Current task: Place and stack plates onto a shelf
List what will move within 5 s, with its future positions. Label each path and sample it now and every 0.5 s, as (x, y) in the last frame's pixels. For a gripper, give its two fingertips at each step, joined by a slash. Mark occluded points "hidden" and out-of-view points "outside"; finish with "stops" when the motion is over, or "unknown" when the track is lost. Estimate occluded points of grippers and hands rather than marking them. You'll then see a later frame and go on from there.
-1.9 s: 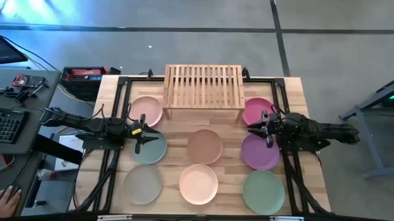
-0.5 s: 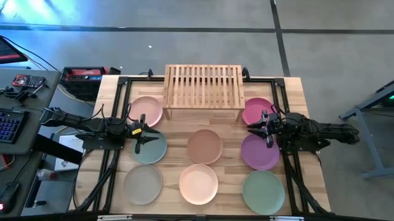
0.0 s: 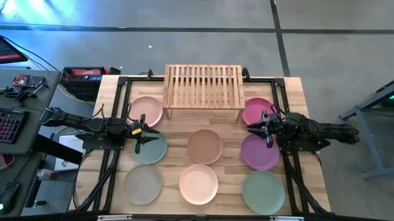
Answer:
robot's left gripper: (160, 134)/(159, 139) (160, 134)/(159, 139) (160, 134)/(159, 139) (160, 134)/(159, 138) (160, 129)/(159, 133) (159, 122)/(159, 125) (157, 117)/(158, 120) (152, 107)/(152, 109) (139, 91)/(139, 94) (142, 92)/(143, 95) (148, 96)/(150, 99)
robot's right gripper: (248, 130)/(247, 127) (248, 130)/(247, 127) (248, 130)/(247, 127) (248, 130)/(247, 127) (247, 129)/(247, 126) (247, 126)/(247, 124) (249, 120)/(249, 118) (256, 107)/(256, 104) (269, 94)/(270, 92) (264, 107)/(266, 105) (255, 121)/(258, 119)

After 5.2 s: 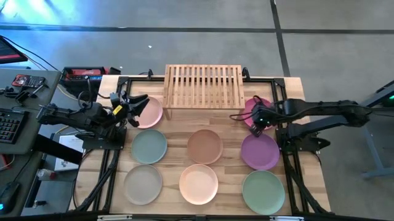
magenta plate: (259, 114) (259, 114) (259, 114) (259, 114) (259, 114) (259, 114) (260, 114) (261, 114) (265, 107) (269, 85) (254, 60)
robot's right gripper: (254, 123)/(256, 120) (251, 126)/(255, 121) (251, 128)/(255, 124) (251, 130)/(255, 126) (251, 130)/(255, 127) (252, 130)/(256, 127) (253, 128)/(253, 128) (253, 124)/(253, 124) (254, 115)/(254, 115) (259, 95)/(259, 95) (246, 75)/(246, 75)

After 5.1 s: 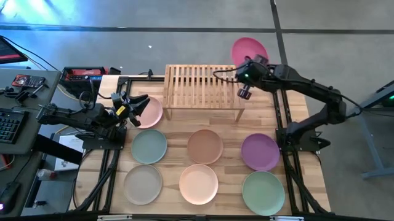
magenta plate: (250, 55) (235, 69) (226, 83) stops
robot's left gripper: (149, 96)/(150, 99) (149, 96)/(150, 99) (149, 96)/(150, 99) (149, 97)/(151, 100) (149, 97)/(151, 100) (152, 102)/(154, 106) (151, 109)/(153, 113) (142, 115)/(145, 118) (145, 121)/(148, 123) (148, 122)/(151, 125) (151, 124)/(154, 127)
robot's right gripper: (243, 74)/(243, 74) (230, 88)/(230, 88) (225, 99)/(225, 99) (223, 100)/(223, 100) (221, 102)/(222, 99) (218, 96)/(220, 91) (217, 99)/(219, 94) (216, 102)/(218, 97) stops

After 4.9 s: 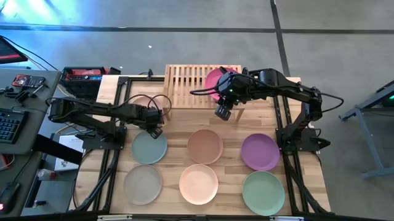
light pink plate: (145, 112) (145, 112) (145, 113) (143, 113) (142, 105) (146, 92) (153, 81) (166, 77) (177, 79) (183, 79) (187, 79)
robot's left gripper: (151, 124)/(154, 127) (151, 125)/(154, 128) (152, 126)/(152, 127) (151, 126)/(151, 126) (151, 118)/(151, 118) (153, 105)/(153, 105) (154, 98)/(154, 98) (165, 97)/(165, 97) (172, 98)/(172, 98) (180, 98)/(180, 98) (180, 97)/(180, 97)
robot's right gripper: (216, 102)/(219, 97) (216, 102)/(219, 97) (216, 102)/(219, 97) (216, 102)/(219, 97) (217, 99)/(219, 95) (216, 97)/(219, 93) (209, 82)/(213, 78) (204, 62)/(208, 58) (213, 64)/(217, 63) (211, 71)/(215, 69) (207, 75)/(211, 74)

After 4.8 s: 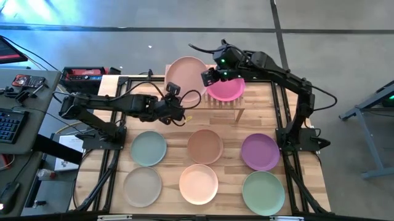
light pink plate: (187, 79) (188, 78) (189, 78) (189, 79) (191, 81) (197, 80) (205, 78) (214, 76) (222, 74) (227, 75) (227, 77)
robot's left gripper: (180, 97)/(180, 97) (181, 97)/(181, 97) (182, 97)/(182, 97) (182, 96)/(181, 98) (182, 97)/(182, 101) (182, 98)/(182, 102) (183, 103)/(183, 107) (182, 100)/(183, 104) (179, 91)/(181, 95) (179, 89)/(180, 93) (178, 87)/(179, 91)
robot's right gripper: (207, 75)/(211, 74) (207, 75)/(211, 74) (209, 75)/(209, 74) (209, 75)/(210, 75) (211, 76)/(211, 76) (216, 74)/(216, 74) (225, 67)/(225, 67) (235, 66)/(235, 66) (237, 64)/(237, 64) (242, 66)/(242, 66) (241, 68)/(241, 68)

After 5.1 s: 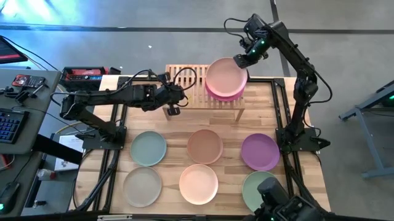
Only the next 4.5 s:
robot's left gripper: (178, 87)/(179, 91) (178, 87)/(179, 91) (178, 87)/(179, 91) (178, 87)/(179, 91) (176, 92)/(178, 97) (169, 101)/(170, 105) (170, 103)/(171, 107) (170, 108)/(172, 111) (171, 114)/(173, 118) (171, 116)/(173, 120)
robot's right gripper: (241, 68)/(241, 68) (240, 70)/(240, 70) (240, 69)/(241, 69) (237, 71)/(240, 70) (235, 79)/(239, 77) (227, 109)/(230, 107) (223, 143)/(227, 140) (228, 167)/(232, 163) (237, 192)/(241, 189) (247, 206)/(251, 203)

